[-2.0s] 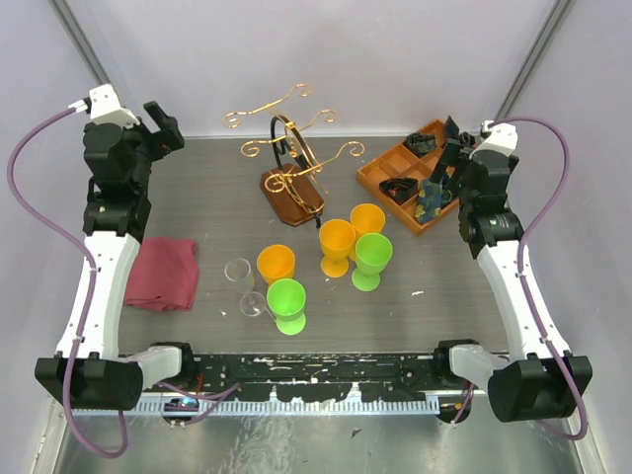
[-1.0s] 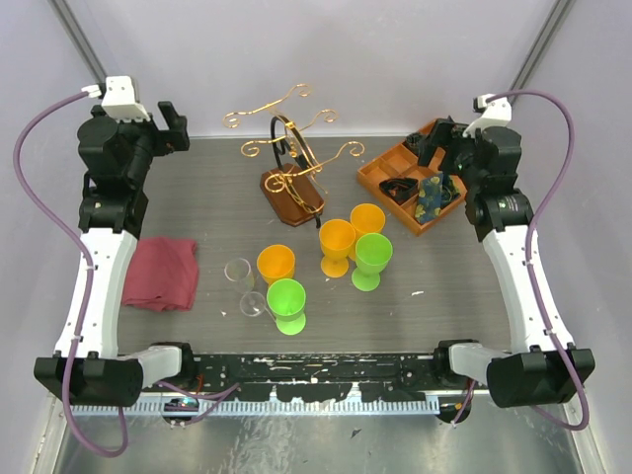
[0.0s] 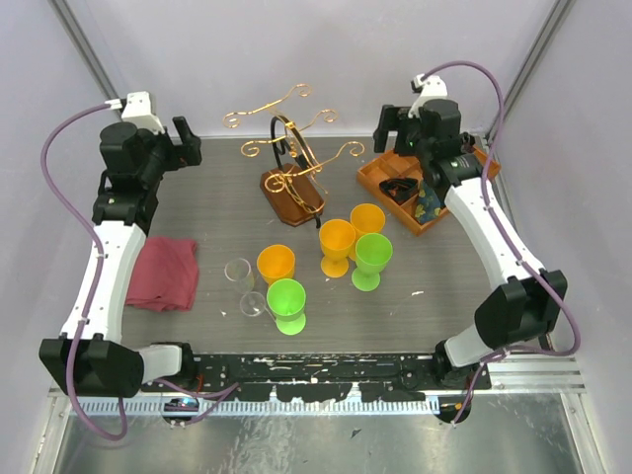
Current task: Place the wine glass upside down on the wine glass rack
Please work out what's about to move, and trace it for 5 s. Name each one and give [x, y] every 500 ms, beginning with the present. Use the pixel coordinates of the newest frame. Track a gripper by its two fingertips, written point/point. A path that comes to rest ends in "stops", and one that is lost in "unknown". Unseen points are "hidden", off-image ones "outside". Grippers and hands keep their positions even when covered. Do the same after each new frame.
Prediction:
orange plastic wine glass: [366, 229] [367, 229] [368, 228] [371, 225] [389, 200] [419, 135] [355, 113] [283, 117] [251, 124] [235, 134] [227, 141]
robot's left gripper: [161, 142]/[197, 138] [172, 143]/[206, 140] [176, 147]/[209, 142] [175, 143]/[208, 138] [175, 127]/[208, 119] [193, 115]/[217, 99] [218, 122]/[222, 94] [219, 129]/[209, 97] [219, 131]/[208, 103] [219, 131]/[211, 108] [220, 133]/[213, 113]
robot's right gripper: [377, 135]/[413, 134] [380, 194]/[410, 193] [375, 215]/[399, 213] [383, 221]/[384, 221] [411, 196]/[411, 196] [444, 129]/[445, 129] [377, 105]/[377, 105] [306, 109]/[306, 109] [272, 116]/[272, 115] [258, 124]/[258, 124] [250, 130]/[250, 130]

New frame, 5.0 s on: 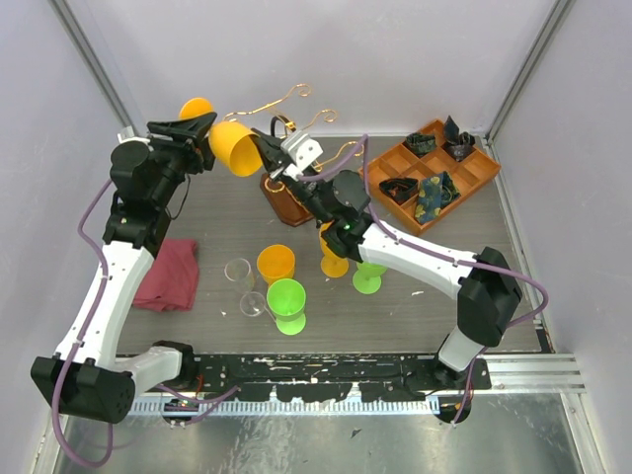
orange plastic wine glass: [226, 141] [228, 144] [233, 143] [240, 135] [226, 132] [210, 139] [221, 152] [232, 164] [241, 163] [246, 154] [245, 149]
robot's left gripper: [220, 132]/[213, 113] [219, 128]/[216, 119] [222, 125]/[220, 121] [230, 116]/[229, 113] [208, 93]/[209, 92] [192, 123]/[194, 123] [207, 138]/[209, 138] [227, 137]/[228, 137] [235, 137]/[237, 137] [239, 127]/[241, 127] [238, 123]/[240, 123]
robot's right gripper: [249, 131]/[250, 130] [248, 135]/[248, 134] [250, 134]/[250, 134] [250, 139]/[261, 130] [278, 134]/[302, 121] [316, 125]/[343, 114] [331, 133]/[359, 122] [329, 138]/[355, 126] [324, 136]/[349, 123] [321, 136]/[346, 123] [317, 135]/[342, 122]

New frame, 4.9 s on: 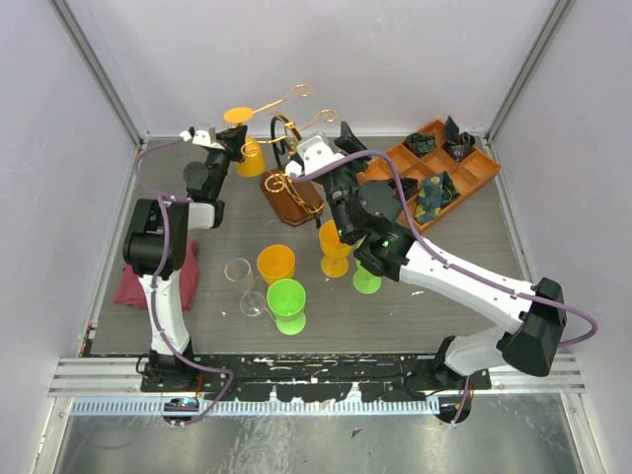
orange plastic wine glass: [247, 149] [235, 151] [235, 155] [241, 153] [238, 152] stops
orange plastic wine glass: [278, 270] [278, 270] [278, 270] [278, 270] [278, 270] [278, 270] [278, 270] [278, 270] [278, 269] [282, 264] [295, 244]
robot's left gripper: [240, 124]/[241, 124] [226, 126]/[227, 126] [230, 130]/[231, 130] [231, 135]/[247, 138] [220, 160]/[240, 163] [189, 155]/[217, 157] [171, 131]/[210, 135] [180, 140]/[218, 145] [180, 145]/[218, 149] [181, 143]/[218, 146] [186, 136]/[221, 135]
robot's right gripper: [318, 136]/[342, 122] [317, 136]/[341, 122] [316, 137]/[341, 123] [313, 140]/[341, 125] [310, 149]/[346, 130] [303, 189]/[341, 171] [296, 235]/[323, 221] [280, 252]/[300, 241] [283, 257]/[295, 250] [293, 250]/[296, 248] [312, 227]/[312, 227]

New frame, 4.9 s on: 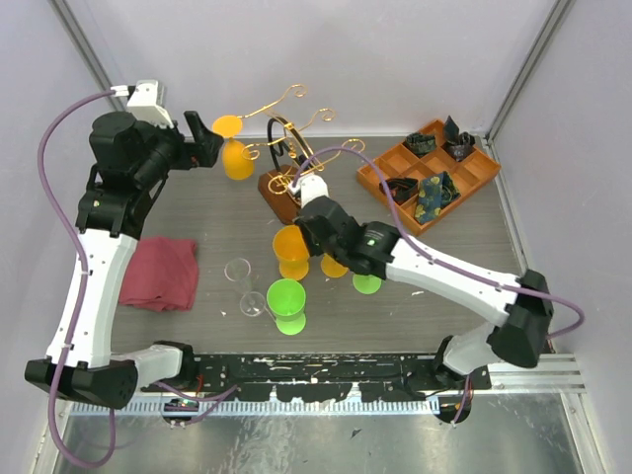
orange plastic wine glass: [292, 251] [316, 195] [294, 162] [265, 151] [247, 143] [235, 156] stops
robot's left gripper: [185, 137]/[221, 137] [192, 141]/[220, 126] [214, 162]/[212, 130] [213, 154]/[202, 126] [223, 157]/[214, 132] [225, 152]/[218, 134] [224, 143]/[223, 141] [227, 142]/[226, 140] [230, 142]/[230, 140] [233, 145]/[230, 137] [233, 140]/[231, 136]
robot's right gripper: [308, 233]/[309, 233] [344, 181]/[345, 181] [323, 155]/[323, 155] [289, 149]/[290, 148] [275, 142]/[275, 142] [261, 152]/[262, 152] [258, 155]/[259, 155] stops

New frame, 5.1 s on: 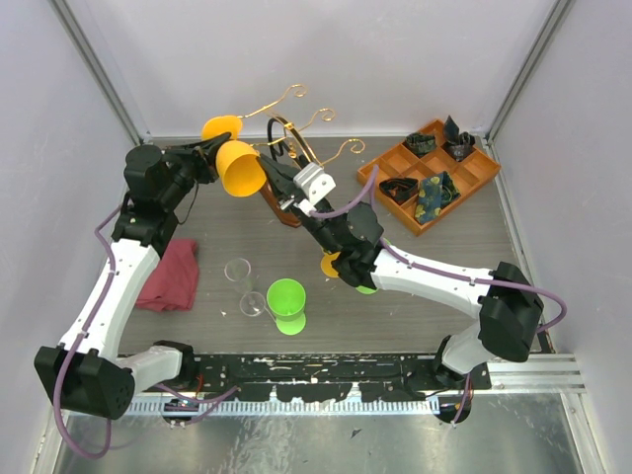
orange plastic wine glass: [235, 152] [235, 152] [235, 152] [235, 152] [235, 152] [235, 149] [236, 147] [236, 144] [238, 138] stops
orange plastic wine glass: [237, 160] [238, 157] [221, 153] [209, 177] [220, 190] [232, 188] [244, 186] [255, 184] [258, 179] [257, 176] [256, 174]
robot's left gripper: [232, 137]/[232, 137] [229, 129]/[229, 129] [205, 111]/[205, 111] [194, 138]/[194, 138] [219, 158]/[220, 158] [232, 157]/[232, 157] [248, 159]/[248, 160] [261, 155]/[262, 156] [261, 148]/[261, 148] stops
robot's right gripper: [257, 157]/[258, 156] [262, 168]/[269, 161] [278, 177]/[306, 155] [288, 175]/[317, 155] [294, 174]/[324, 154] [295, 175]/[325, 155] [295, 177]/[324, 158] stops

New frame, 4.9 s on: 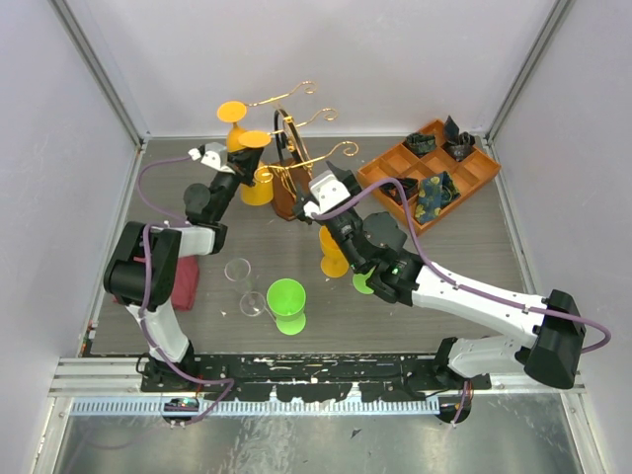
robot's left gripper: [257, 144]/[257, 144] [259, 137]/[259, 137] [254, 135]/[254, 135] [241, 138]/[242, 138] [245, 146]/[246, 146] [249, 143]/[257, 146] [234, 165]/[260, 174] [192, 164]/[221, 165] [160, 141]/[196, 141] [165, 122]/[201, 126] [178, 132]/[213, 138]
robot's right gripper: [297, 182]/[326, 162] [298, 182]/[327, 162] [296, 184]/[326, 163] [296, 184]/[326, 163] [296, 184]/[326, 163] [296, 186]/[327, 164] [296, 187]/[328, 164] [321, 182]/[359, 164] [329, 220]/[365, 207] [339, 218]/[371, 211] [335, 227]/[360, 219]

